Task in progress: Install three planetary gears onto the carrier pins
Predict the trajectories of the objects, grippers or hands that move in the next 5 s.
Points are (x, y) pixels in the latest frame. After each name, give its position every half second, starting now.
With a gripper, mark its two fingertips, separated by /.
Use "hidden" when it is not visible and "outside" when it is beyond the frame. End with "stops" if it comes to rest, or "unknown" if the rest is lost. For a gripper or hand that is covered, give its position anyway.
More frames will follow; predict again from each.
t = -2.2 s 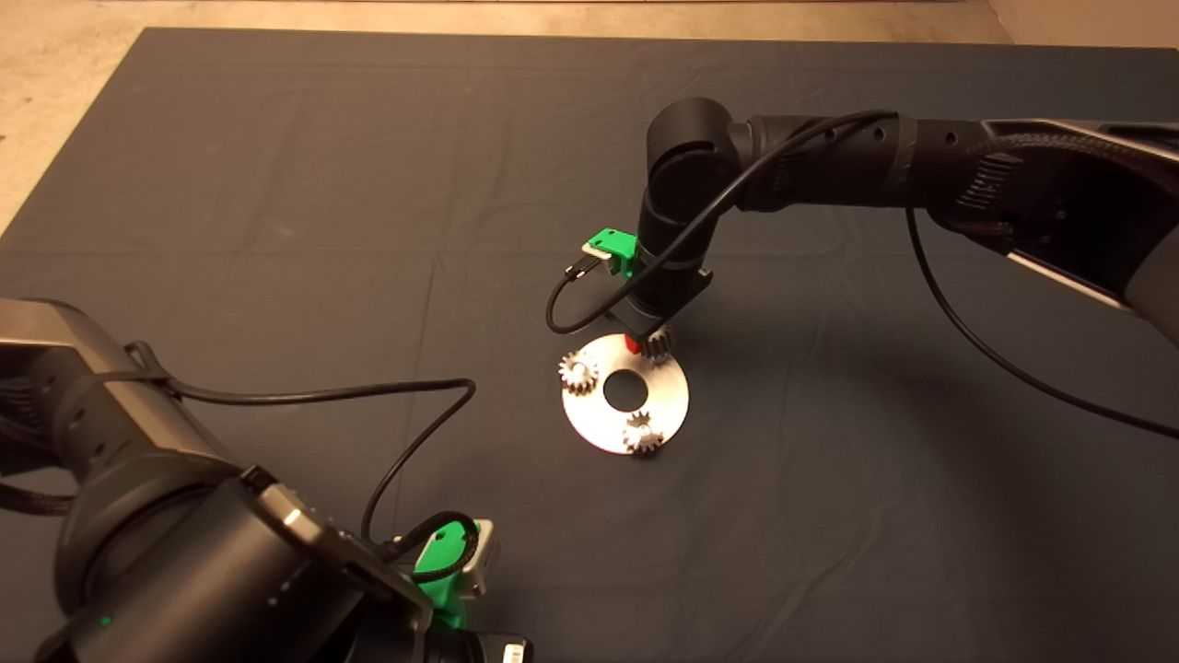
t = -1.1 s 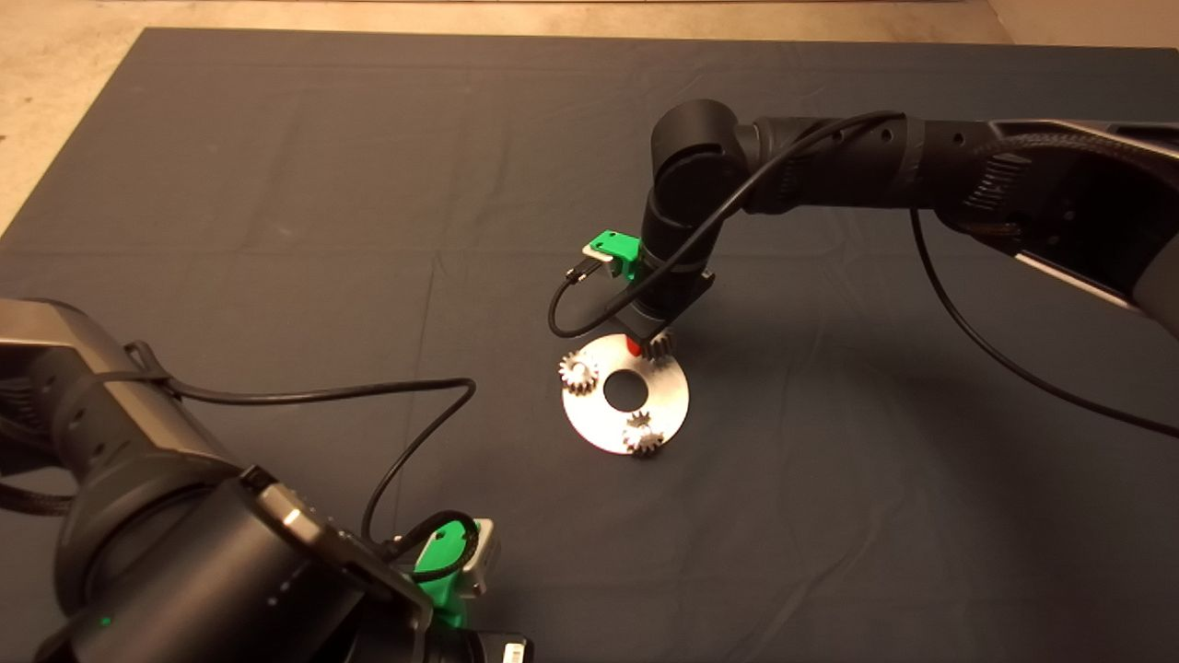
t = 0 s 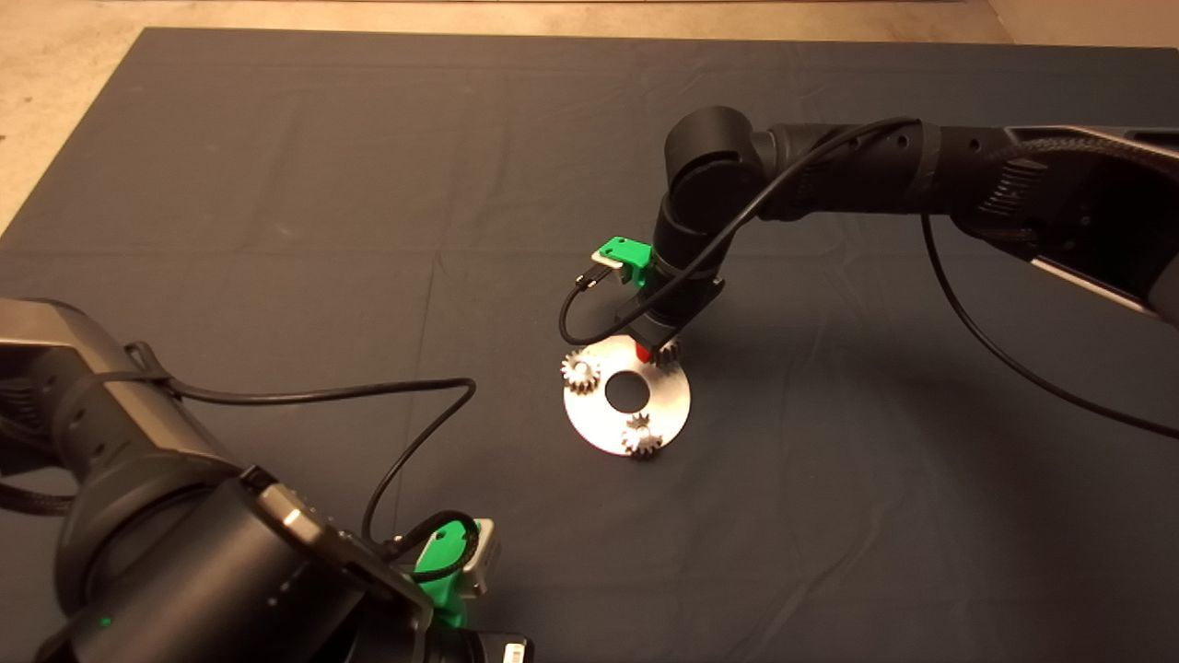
silver carrier plate: (626, 394) (627, 394) (630, 398) (632, 400) (632, 400) (632, 400) (633, 400) (638, 398) (644, 394) (647, 390) (650, 386)
small silver gear: (663, 352) (664, 352) (670, 361) (674, 365) (673, 365) (672, 365) (673, 365) (678, 363) (685, 360) stops
small silver gear: (580, 374) (581, 374) (586, 374) (589, 372) (589, 372) (589, 372) (590, 372) (596, 369) (603, 363) stops
robot's right gripper: (645, 357)/(666, 339) (646, 358)/(666, 340) (654, 365)/(673, 346) (661, 367)/(680, 348) (660, 367)/(679, 347) (658, 372)/(676, 351) (660, 369)/(678, 348) (675, 365)/(693, 345) (675, 365)/(693, 345) (674, 364)/(692, 342) (675, 353)/(694, 332)

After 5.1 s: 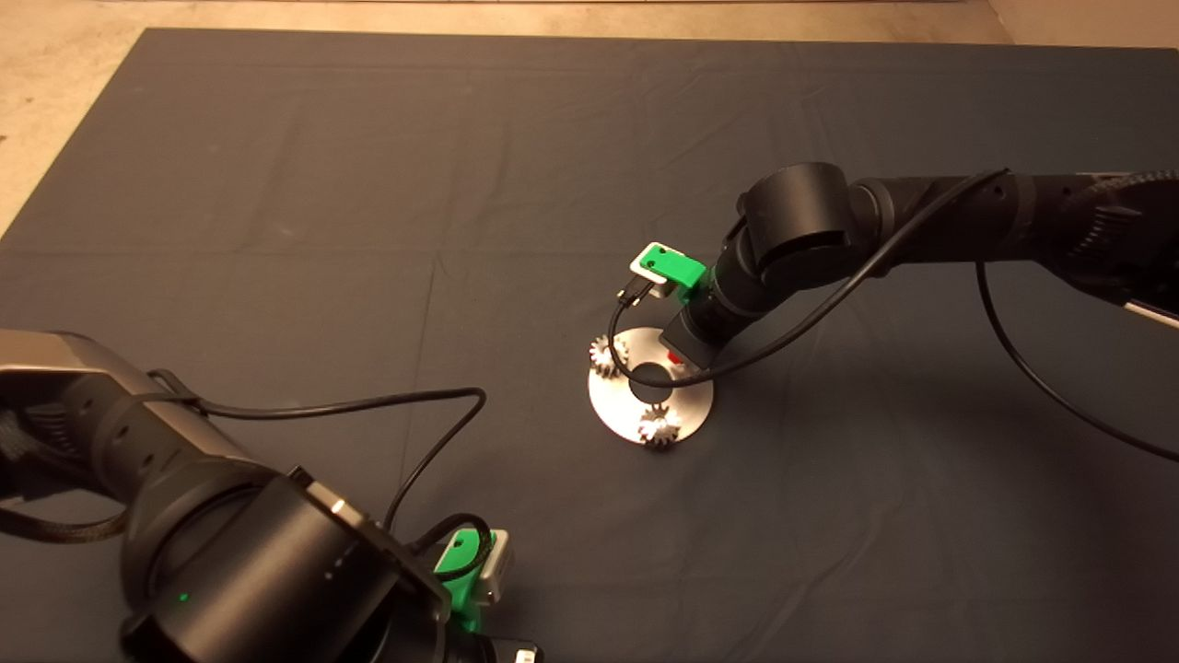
robot's left gripper: outside outside outside outside outside outside outside outside outside (476, 638)/(584, 648) (437, 632)/(551, 639)
robot's right gripper: (677, 350)/(695, 328) (685, 336)/(705, 313) (683, 332)/(709, 304) (681, 333)/(710, 302) (663, 344)/(691, 311) (661, 346)/(689, 312) (663, 313)/(693, 279) (713, 284)/(749, 255) (821, 404)/(863, 376) (892, 530)/(943, 506) (929, 588)/(984, 563)

